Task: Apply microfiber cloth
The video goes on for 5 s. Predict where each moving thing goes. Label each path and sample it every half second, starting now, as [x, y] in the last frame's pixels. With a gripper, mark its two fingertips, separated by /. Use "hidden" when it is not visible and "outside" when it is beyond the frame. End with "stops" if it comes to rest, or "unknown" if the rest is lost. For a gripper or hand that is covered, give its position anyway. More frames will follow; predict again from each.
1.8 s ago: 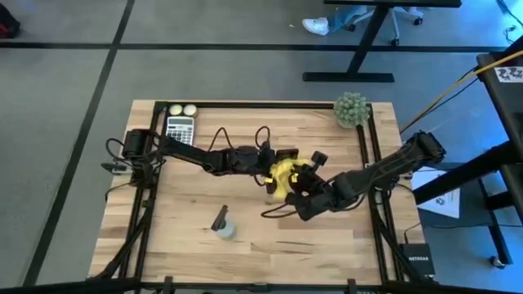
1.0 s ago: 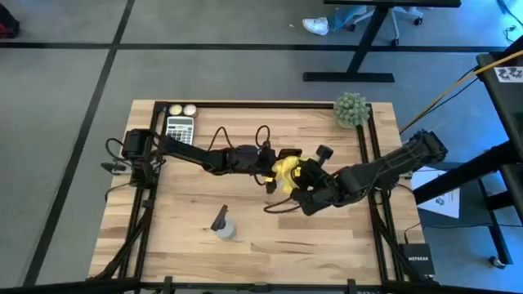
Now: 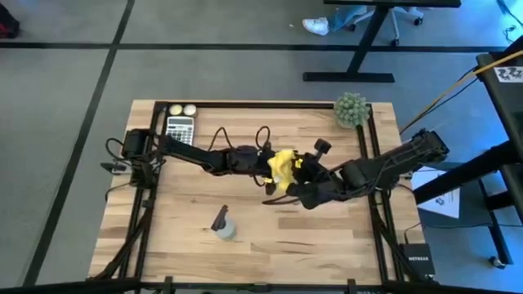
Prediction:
yellow microfiber cloth: [283, 167] [291, 173] [280, 170] [290, 168] [287, 173] [284, 177] [282, 179] [282, 184] [283, 189] [297, 186] [291, 187]
right gripper: [280, 166]/[282, 162] [286, 171]/[288, 167] [276, 167]/[279, 163] [286, 166]/[288, 162] [285, 170]/[287, 166] [281, 173]/[283, 169] [278, 175]/[280, 171] [281, 178]/[283, 174] [284, 182]/[286, 178] [295, 180]/[298, 176] [289, 180]/[292, 176]

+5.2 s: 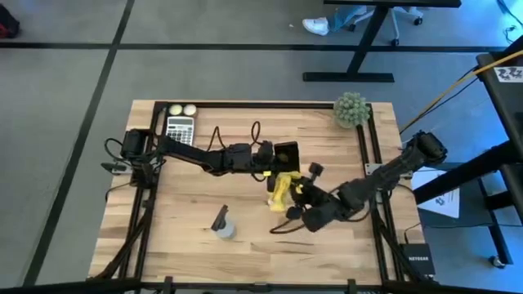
yellow microfiber cloth: [284, 189] [312, 176] [315, 204] [322, 213] [327, 216] stops
black smartphone: [286, 161] [286, 168] [286, 170] [286, 171] [286, 171] [286, 173] [289, 173] [303, 169] [309, 174] [297, 170] [294, 173]
left gripper: [293, 162]/[293, 166] [294, 171]/[294, 175] [294, 174]/[294, 177] [295, 176]/[294, 179] [295, 176]/[294, 179] [294, 176]/[293, 180] [292, 175]/[291, 181] [289, 171]/[288, 180] [284, 168]/[285, 175] [288, 167]/[288, 171] [295, 174]/[293, 177]
right gripper: [282, 180]/[284, 176] [306, 171]/[309, 167] [312, 198]/[315, 194] [314, 195]/[320, 187] [310, 183]/[316, 168] [288, 176]/[288, 166] [285, 174]/[285, 170] [295, 167]/[295, 165] [305, 177]/[306, 174] [296, 181]/[298, 178] [294, 183]/[297, 179]

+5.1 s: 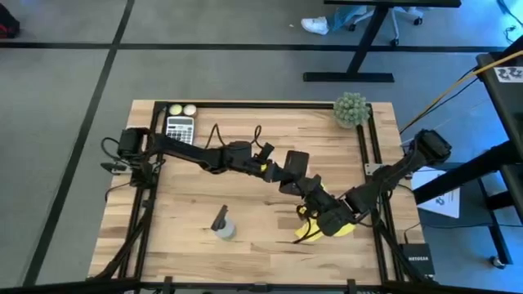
black smartphone: [293, 173] [291, 168] [289, 162] [281, 155] [246, 140] [217, 161] [200, 193] [204, 214] [211, 222] stops
left gripper: [296, 176]/[294, 179] [293, 170]/[292, 174] [291, 165]/[290, 168] [282, 158]/[281, 161] [250, 144]/[250, 148] [220, 166]/[219, 170] [201, 198]/[200, 202] [206, 218]/[205, 222] [212, 224]/[211, 229] stops
right gripper: [294, 183]/[297, 180] [297, 176]/[300, 172] [299, 170]/[303, 165] [299, 170]/[302, 163] [284, 197]/[286, 185] [268, 224]/[270, 211] [248, 235]/[251, 218] [236, 233]/[240, 213] [237, 231]/[241, 211] stops

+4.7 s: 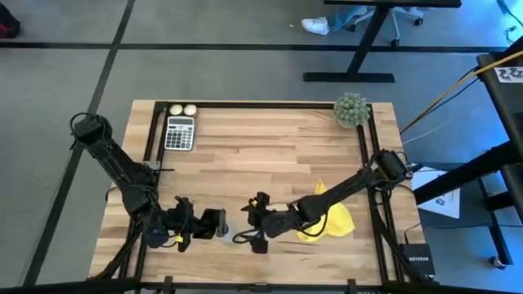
black smartphone: [209, 224] [209, 218] [209, 213] [209, 207] [216, 204] [222, 201] [223, 202] [223, 203] [220, 197] [221, 185] [241, 179]
left gripper: [211, 227]/[210, 231] [210, 222]/[209, 226] [210, 217]/[209, 221] [209, 212]/[208, 216] [215, 208]/[215, 212] [221, 205]/[220, 209] [222, 206]/[221, 210] [222, 206]/[221, 210] [220, 200]/[219, 204] [222, 189]/[221, 193] [243, 183]/[242, 187]
right gripper: [237, 233]/[240, 210] [232, 234]/[236, 210] [228, 235]/[232, 209] [223, 236]/[227, 209] [222, 238]/[225, 212] [219, 238]/[224, 212] [220, 238]/[223, 216] [220, 237]/[223, 217] [226, 234]/[229, 213] [249, 222]/[254, 203] [286, 205]/[295, 194]

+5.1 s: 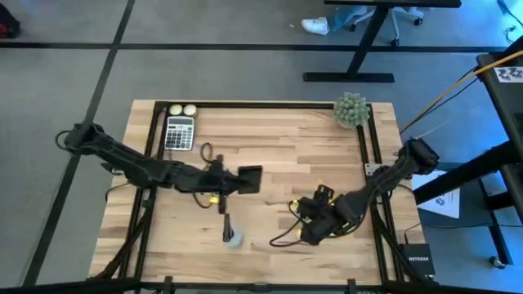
yellow microfiber cloth: [327, 216] [326, 216] [323, 215] [319, 212] [294, 215] [284, 205] [278, 191] [275, 183] [277, 184] stops
black smartphone: [249, 180] [272, 186] [277, 189] [280, 189] [281, 185] [281, 186] [280, 189] [280, 190] [281, 186] stops
left gripper: [251, 183]/[250, 187] [273, 190]/[272, 193] [277, 191]/[277, 194] [280, 191]/[280, 194] [283, 188]/[282, 192] [283, 190]/[282, 194] [282, 194]/[280, 198] [282, 195]/[280, 199] [283, 191]/[282, 195] [284, 187]/[284, 191] [285, 187]/[284, 191]
right gripper: [294, 207]/[303, 197] [313, 211]/[319, 203] [316, 208]/[320, 205] [314, 207]/[317, 204] [297, 211]/[300, 207] [286, 201]/[289, 197] [277, 187]/[281, 184] [273, 180]/[276, 176] [275, 182]/[278, 178] stops

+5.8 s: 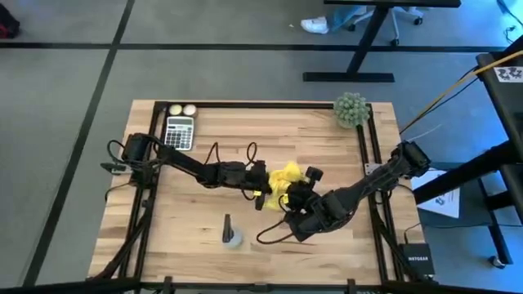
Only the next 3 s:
yellow microfiber cloth: [284, 183] [288, 182] [293, 191] [300, 216] [302, 224] [299, 220] [297, 216]
black smartphone: [283, 183] [283, 183] [284, 185] [286, 189] stops
right gripper: [281, 183]/[284, 180] [285, 181]/[288, 178] [291, 189]/[294, 186] [302, 210]/[305, 206] [305, 217]/[307, 213] [301, 215]/[304, 211] [298, 212]/[301, 208]

